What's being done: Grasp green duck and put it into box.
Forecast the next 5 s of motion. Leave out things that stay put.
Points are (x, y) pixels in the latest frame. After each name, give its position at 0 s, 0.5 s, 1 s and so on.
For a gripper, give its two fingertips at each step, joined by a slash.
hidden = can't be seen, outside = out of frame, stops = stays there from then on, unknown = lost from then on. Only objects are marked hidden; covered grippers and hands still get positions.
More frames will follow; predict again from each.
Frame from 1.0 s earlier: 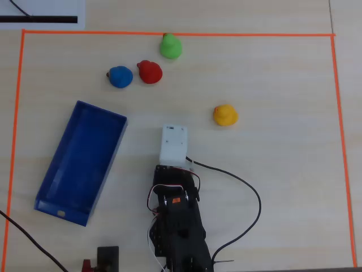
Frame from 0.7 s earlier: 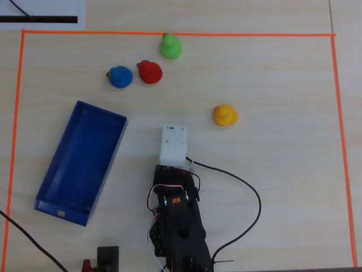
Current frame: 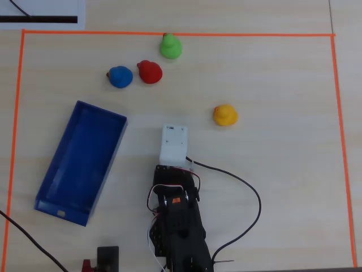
gripper: (169, 167)/(169, 167) (169, 167)/(169, 167) (168, 167)/(168, 167) (190, 141)/(184, 139) (229, 76)/(210, 67) (247, 43)/(227, 37) (213, 39)/(193, 38) (202, 17)/(182, 17) outside/(172, 0) (174, 1)/(156, 2) (178, 12)/(160, 12)

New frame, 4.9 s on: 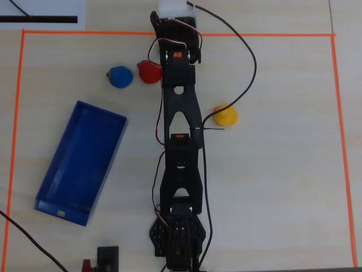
green rubber duck: hidden (171, 46) (172, 46) (169, 42) (161, 33) hidden hidden hidden (91, 165) stops
gripper: (177, 8)/(159, 9) (181, 19)/(164, 19) (181, 30)/(167, 29) (177, 39)/(172, 38) (166, 25)/(161, 24) (88, 94)/(82, 93) (103, 145)/(98, 144) (96, 152)/(74, 151) (134, 86)/(134, 86) (159, 119)/(159, 119) (168, 161)/(168, 161)

